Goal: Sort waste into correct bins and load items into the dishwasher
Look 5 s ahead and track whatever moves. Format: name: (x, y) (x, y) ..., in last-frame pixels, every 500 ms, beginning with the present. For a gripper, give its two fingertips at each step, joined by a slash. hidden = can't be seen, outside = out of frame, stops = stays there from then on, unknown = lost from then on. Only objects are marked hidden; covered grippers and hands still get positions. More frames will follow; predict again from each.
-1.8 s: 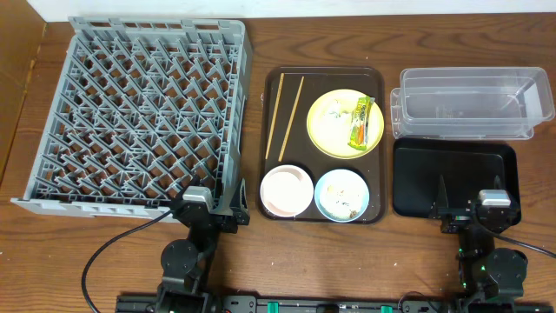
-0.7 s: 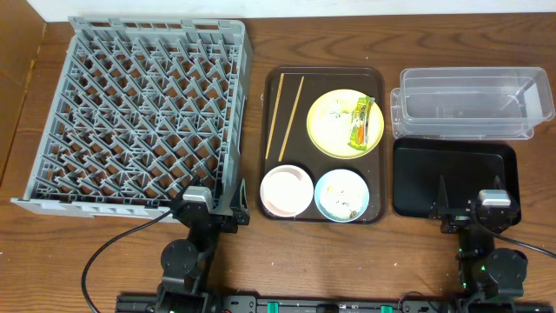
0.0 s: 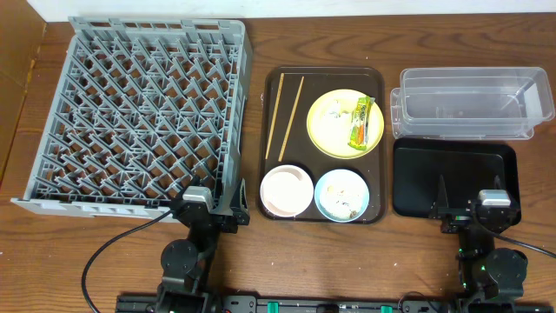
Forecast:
crumpled white napkin: (334, 118) (334, 118) (334, 118) (334, 118) (334, 118) (334, 118) (334, 118) (367, 98) (420, 89) hidden (421, 116)
robot's left gripper: (199, 177)/(242, 184) (199, 177)/(242, 183) (198, 170)/(244, 181) (214, 137)/(260, 145) (219, 141)/(264, 147) stops
robot's right gripper: (441, 177)/(493, 178) (436, 178)/(488, 176) (430, 173)/(484, 160) (408, 119)/(452, 110) (349, 111)/(387, 105) (327, 115)/(354, 109) (331, 126)/(339, 124) (358, 95)/(358, 95) (416, 93)/(437, 97) (369, 99)/(390, 96) (349, 124)/(370, 121)

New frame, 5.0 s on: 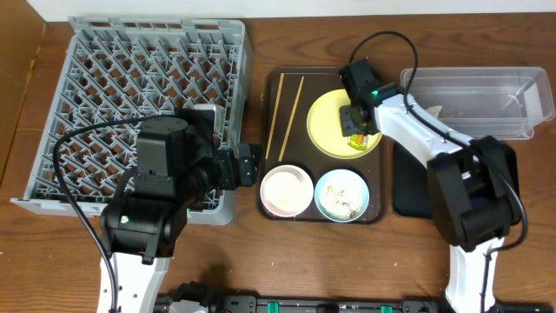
yellow-green snack wrapper: (361, 123) (390, 94) (439, 98) (447, 107) stops
light blue bowl: (341, 196) (341, 196) (341, 196) (341, 196) (341, 196) hidden hidden hidden (412, 159) (431, 154) (435, 150)
rice food scraps: (342, 198) (342, 198) (342, 198) (342, 198) (342, 198) hidden hidden hidden (425, 172) (444, 180) (446, 183)
robot's right gripper: (349, 124)/(370, 121) (369, 109)/(369, 109) (445, 87)/(454, 93) (437, 80)/(455, 88) (334, 172)/(346, 168) (321, 218)/(333, 207) (338, 202)/(338, 202) (339, 167)/(339, 167) (399, 143)/(399, 143) (440, 143)/(440, 143) (442, 141)/(442, 141)

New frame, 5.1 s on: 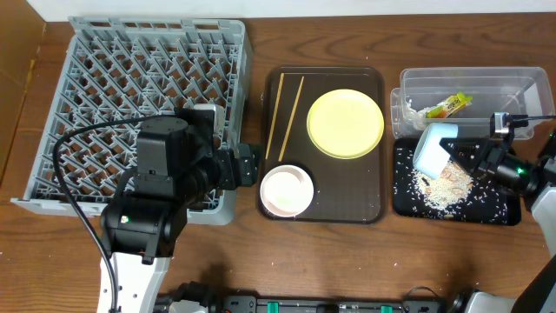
light blue bowl: (434, 150) (430, 146) (422, 145) (407, 142) (378, 160) (352, 186) stops
white cup: (286, 190) (286, 190) (286, 190) (286, 190) (286, 190) (286, 190) (286, 190) (286, 190) (286, 190) (286, 190) (291, 170)
robot's left gripper: (219, 141)/(264, 147) (219, 141)/(264, 147) (219, 141)/(264, 147) (219, 141)/(264, 147) (219, 141)/(264, 147) (219, 141)/(264, 147) (219, 142)/(264, 147) (219, 141)/(264, 147) (220, 157)/(264, 162) (224, 158)/(265, 154) (233, 154)/(253, 142)
robot's right gripper: (441, 141)/(441, 141) (435, 140)/(435, 140) (428, 139)/(428, 139) (419, 141)/(419, 141) (359, 147)/(359, 147) (332, 195)/(336, 193) (319, 158)/(338, 150) (331, 135)/(353, 126) (300, 171)/(319, 162) (298, 185)/(298, 185) (316, 133)/(316, 133)

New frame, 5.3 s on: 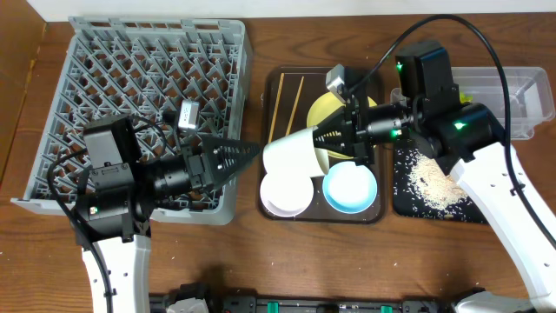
white cup: (295, 155) (282, 177) (281, 169) (281, 166) (265, 160) (196, 169) hidden (131, 183) hidden hidden hidden
robot's left gripper: (253, 155)/(259, 152) (279, 173)/(280, 176) (283, 175)/(284, 179) (281, 172)/(284, 175) (263, 159)/(276, 156) (151, 186)/(174, 163) (107, 191)/(128, 166) (106, 197)/(129, 165) (158, 149)/(193, 137) (185, 150)/(235, 158) (184, 150)/(234, 157)
robot's right gripper: (305, 140)/(305, 140) (285, 156)/(285, 156) (282, 149)/(282, 149) (283, 146)/(283, 146) (315, 119)/(323, 101) (320, 147)/(339, 135) (297, 177)/(317, 160) (296, 183)/(316, 167) (308, 154)/(329, 142) (342, 122)/(386, 104) (349, 123)/(395, 104)

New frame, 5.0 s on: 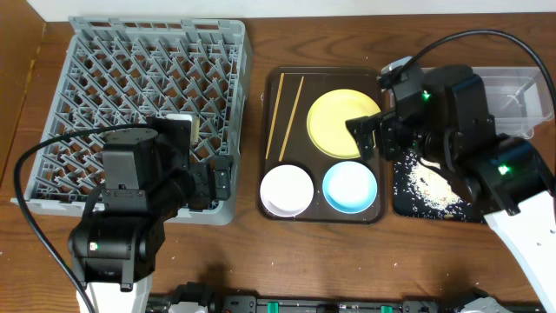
wooden chopstick: (291, 118) (291, 118) (291, 118) (291, 118) (291, 118) (291, 118) (291, 118) (292, 118) (292, 116) (285, 99) (242, 98)
robot's left gripper: (184, 150)/(234, 157) (184, 150)/(234, 157) (184, 150)/(234, 157) (184, 150)/(234, 157) (184, 150)/(234, 157) (218, 117)/(264, 127) (280, 131)/(305, 139) (286, 133)/(303, 139) (293, 133)/(299, 135) (287, 121)/(288, 122) (224, 109)/(226, 109)
robot's right gripper: (349, 123)/(395, 104) (403, 154)/(454, 137) (424, 186)/(474, 178) (425, 181)/(474, 174) stops

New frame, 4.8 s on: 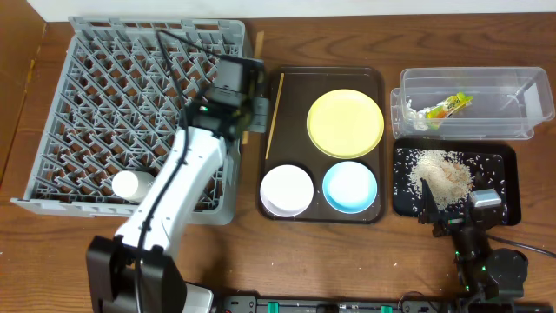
wooden chopstick: (253, 88) (226, 113) hidden (226, 113) stops
wooden chopstick: (275, 116) (275, 116) (275, 116) (275, 116) (281, 116) (293, 119) (298, 121) (297, 121) (297, 121) (292, 117) (282, 110)
robot's left gripper: (248, 104)/(250, 105) (216, 113)/(230, 115) (267, 106)/(286, 113) (277, 114)/(294, 121) (276, 117)/(292, 124) (297, 128)/(303, 130) (281, 112)/(284, 113) (270, 100)/(290, 109) (281, 124)/(298, 133) (288, 133)/(290, 134) (276, 120)/(278, 121)

